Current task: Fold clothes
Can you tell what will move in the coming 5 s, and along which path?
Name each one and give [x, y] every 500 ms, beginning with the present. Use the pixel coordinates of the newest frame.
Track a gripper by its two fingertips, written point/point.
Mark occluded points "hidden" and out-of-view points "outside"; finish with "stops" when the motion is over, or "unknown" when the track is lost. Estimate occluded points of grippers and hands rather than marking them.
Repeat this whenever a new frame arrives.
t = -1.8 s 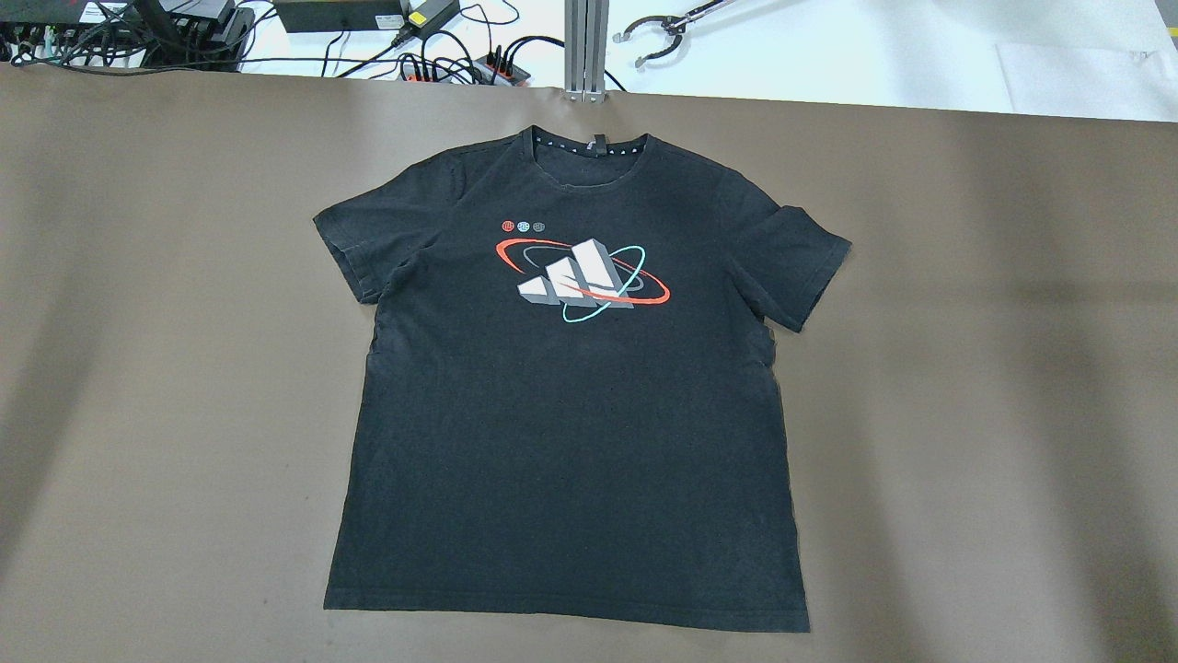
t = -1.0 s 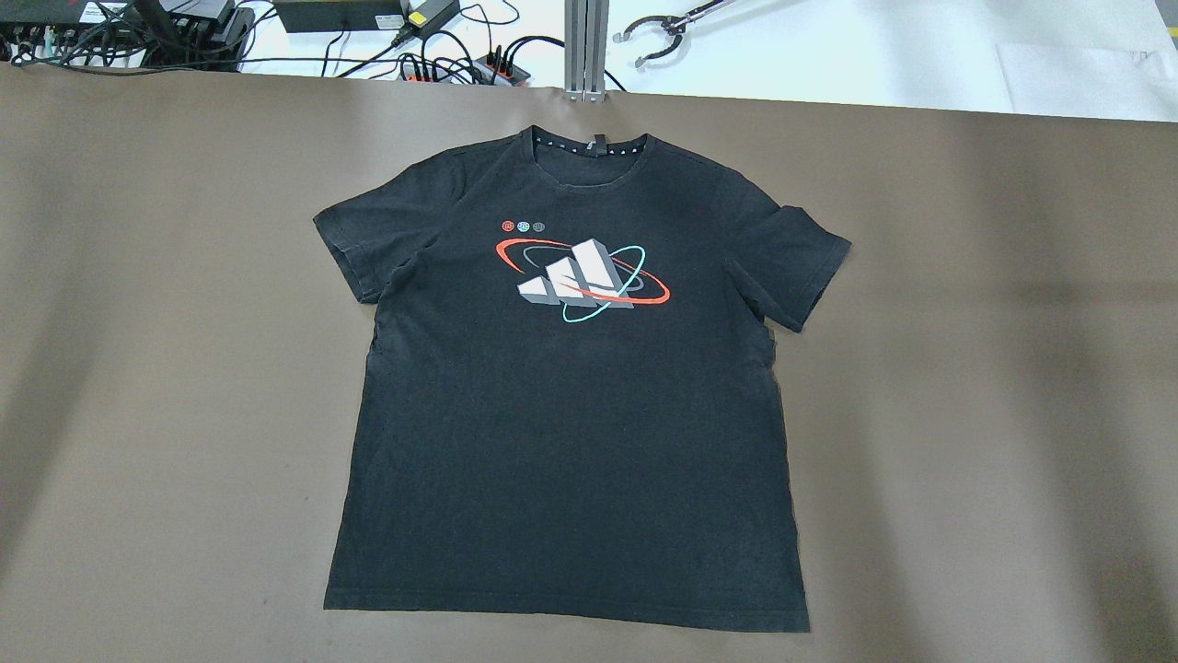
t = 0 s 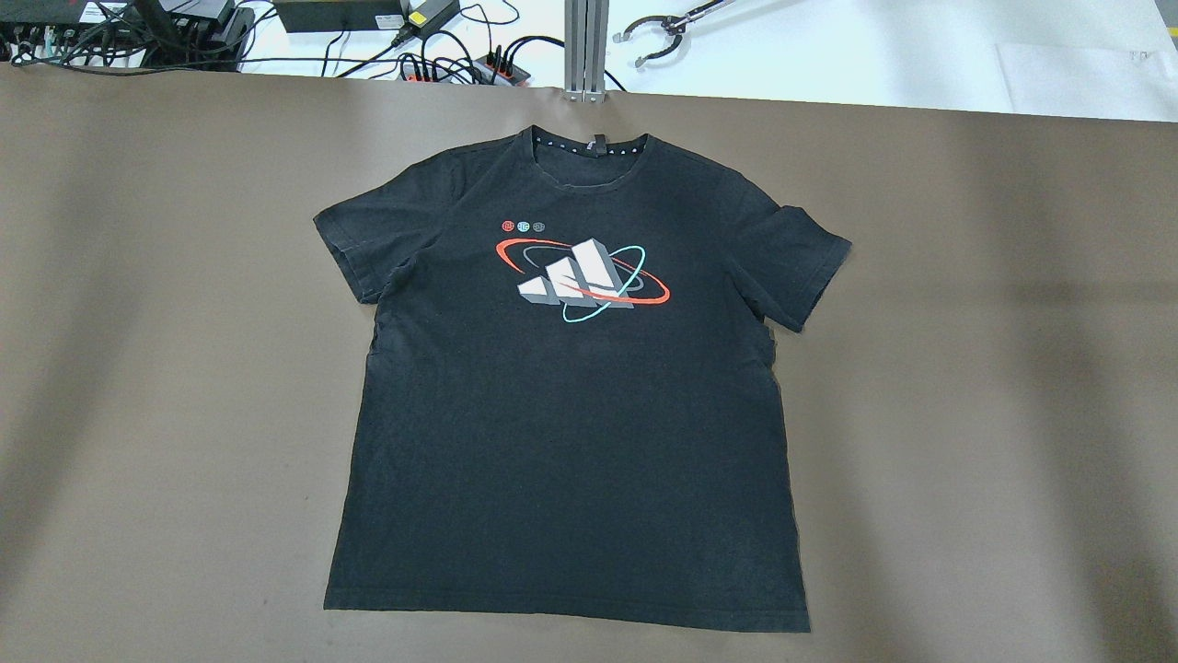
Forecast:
robot's left gripper: outside outside outside [76, 97]/[142, 130] [221, 155]/[273, 172] [298, 200]/[345, 215] [312, 207]/[346, 218] [330, 212]/[332, 212] [356, 187]/[357, 187] [452, 164]/[452, 164] [520, 205]/[521, 205]
robot's right gripper: outside outside outside [1028, 249]/[1102, 230] [913, 257]/[978, 243] [899, 259]/[964, 245] stops

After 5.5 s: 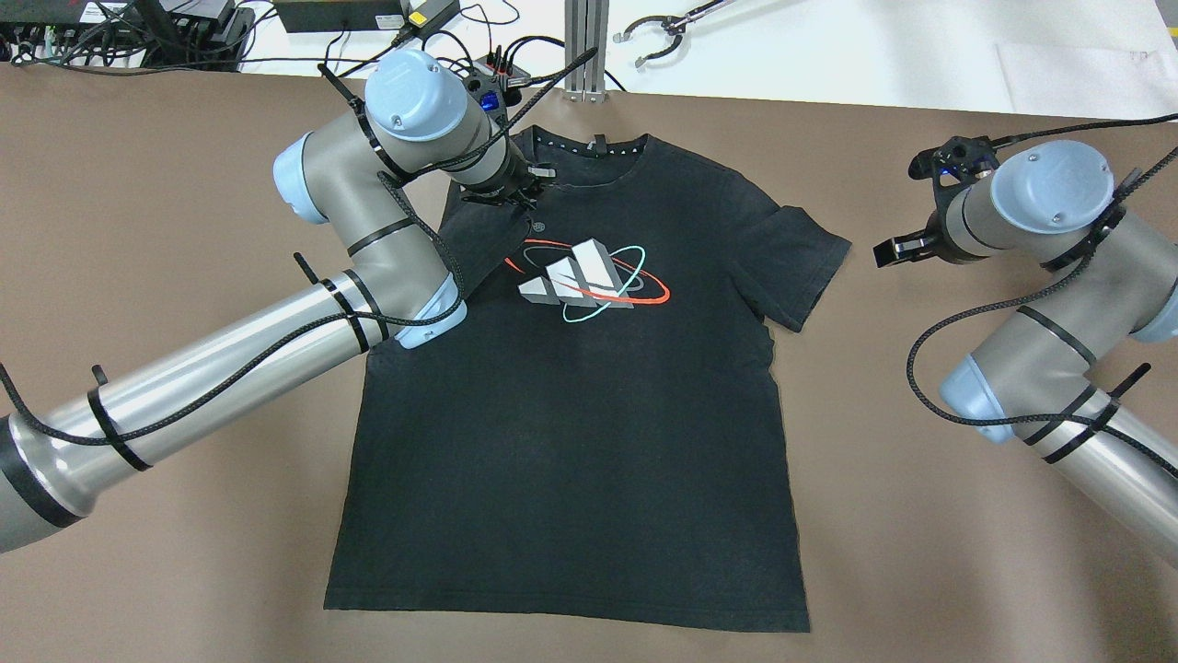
robot's left gripper: [531, 204]/[532, 204] [522, 204]/[553, 199] [507, 205]/[566, 197] [506, 207]/[564, 199] [509, 212]/[567, 206] [511, 214]/[569, 207] [509, 207]/[568, 200] [493, 194]/[551, 191] stops
robot's right gripper: [889, 259]/[954, 244] [877, 257]/[940, 242] [833, 240]/[891, 238] [817, 239]/[871, 238] [817, 239]/[856, 238] [836, 241]/[839, 241] [822, 224]/[822, 224] [754, 184]/[754, 184] [658, 203]/[659, 203] [633, 225]/[642, 228] [617, 226]/[671, 239]

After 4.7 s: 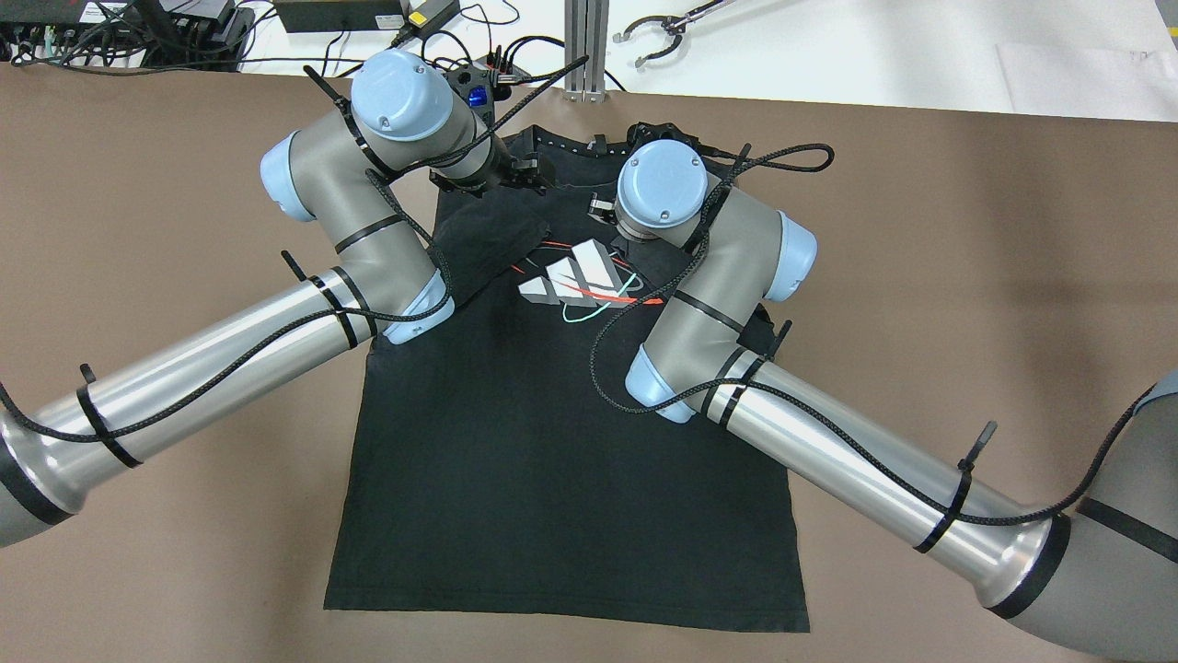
robot's left gripper: [484, 192]/[542, 189] [483, 219]/[542, 209] [434, 361]/[492, 342] [383, 506]/[440, 481] [324, 592]/[384, 571] [316, 598]/[376, 579] [318, 599]/[374, 580] [350, 588]/[355, 586] stops
robot's right gripper: [628, 225]/[644, 229] [625, 244]/[683, 260] [668, 376]/[727, 401] [693, 502]/[748, 537] [754, 575]/[804, 610] [758, 578]/[808, 613] [758, 578]/[808, 613] [760, 578]/[810, 612] [792, 591]/[843, 623] [783, 608]/[825, 632] [775, 610]/[807, 629]

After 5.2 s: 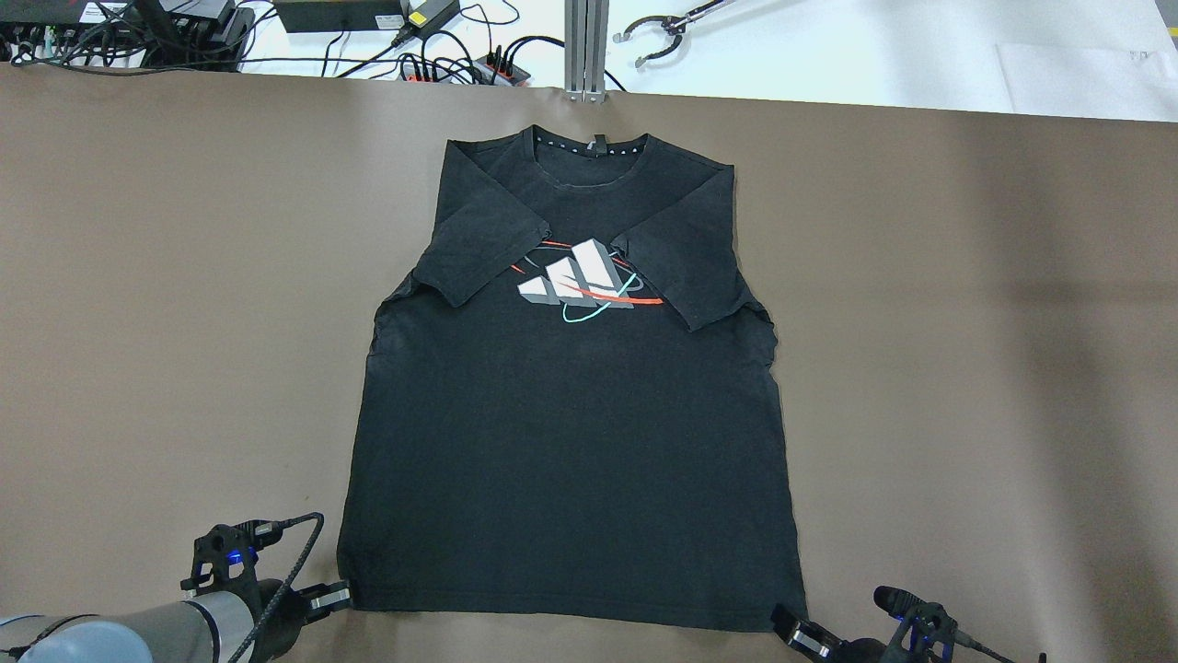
black printed t-shirt: [572, 392] [573, 392] [576, 380] [571, 402] [552, 485] [552, 491] [561, 463] [569, 435] [571, 420] stops
robot's left gripper: [355, 588]/[357, 587] [360, 585]/[362, 585] [352, 533]/[354, 533] [332, 461]/[334, 460] [282, 625]/[284, 625] [283, 586]/[285, 585] [315, 380]/[317, 379] [343, 310]/[345, 309] [366, 282]/[368, 281] [377, 274]/[379, 273] [358, 273]/[392, 267]
robot's right gripper: [775, 610]/[805, 627] [788, 614]/[790, 615] [777, 589]/[779, 589] [788, 535]/[790, 536] outside outside [824, 509]/[826, 510] [826, 403]/[828, 404] [817, 343]/[819, 343] [800, 328]/[803, 329] [766, 313]/[795, 321]

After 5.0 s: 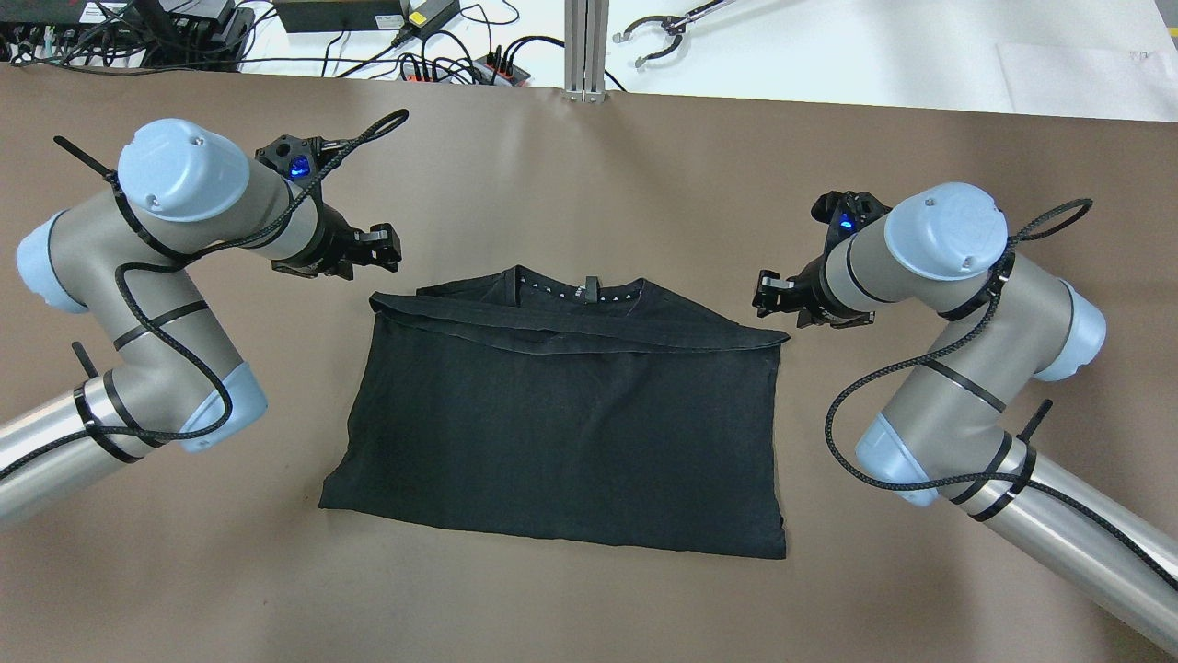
black printed t-shirt: [565, 418] [565, 418] [565, 418] [565, 418] [566, 415] [570, 398] [574, 381] [592, 341] [602, 315] stops
robot's left gripper: [353, 272]/[394, 265] [307, 320]/[368, 312] [308, 433]/[363, 433] [320, 477]/[373, 481] [348, 482]/[360, 482] [341, 459]/[343, 459] [369, 325]/[370, 324] [444, 203]/[446, 203] [490, 150]/[493, 150] [435, 103]/[478, 103] [401, 104]/[459, 103]
robot's right gripper: [763, 311]/[796, 320] [751, 307]/[812, 323] [750, 307]/[811, 323] [751, 309]/[812, 325] [751, 310]/[813, 325] [750, 309]/[812, 325] [749, 311]/[810, 326] [747, 312]/[808, 327] [745, 311]/[806, 326] [735, 305]/[794, 320] [724, 312]/[775, 337]

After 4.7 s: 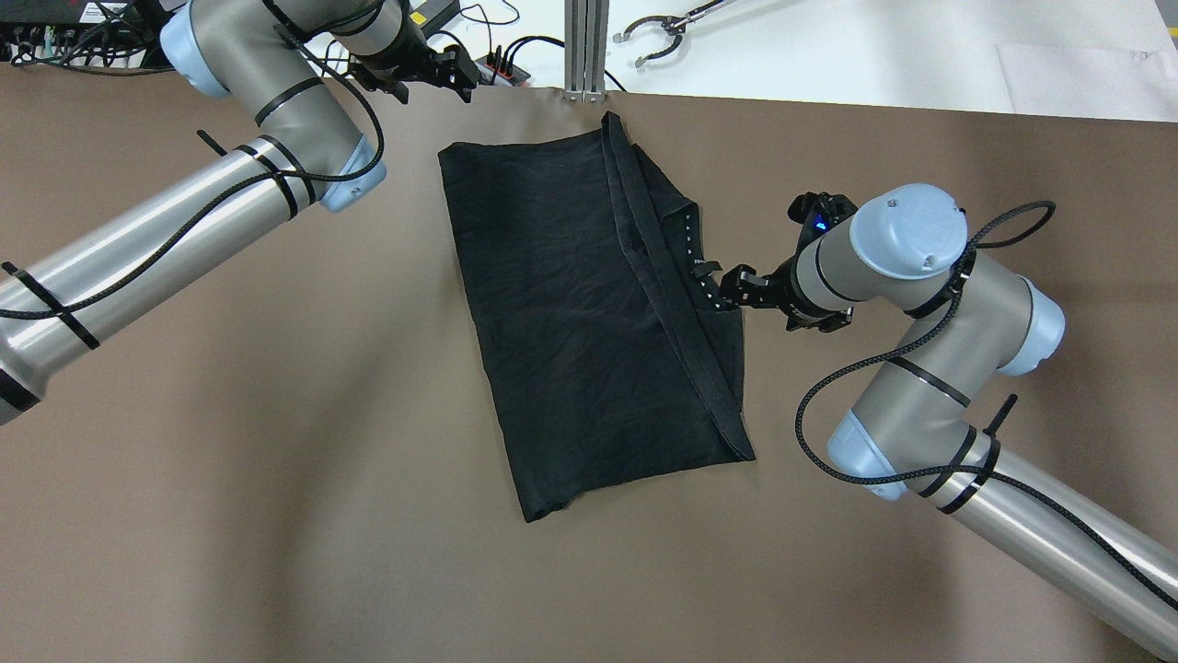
black printed t-shirt: [595, 311] [595, 311] [595, 311] [595, 311] [592, 321] [592, 347] [601, 360] stops
robot's left gripper: [412, 99]/[465, 99] [400, 106]/[458, 104] [394, 114]/[451, 113] [389, 118]/[446, 117] [391, 126]/[447, 125] [392, 129]/[448, 128] [390, 133]/[446, 132] [396, 138]/[452, 137] stops
robot's right gripper: [731, 305]/[787, 324] [717, 323]/[764, 347] [720, 346]/[758, 366] [718, 358]/[739, 371] [720, 370]/[722, 371] [704, 437]/[705, 438] [720, 447]/[721, 448] [716, 424]/[739, 432] [654, 382]/[719, 399] [656, 373]/[719, 378] [673, 377]/[735, 377]

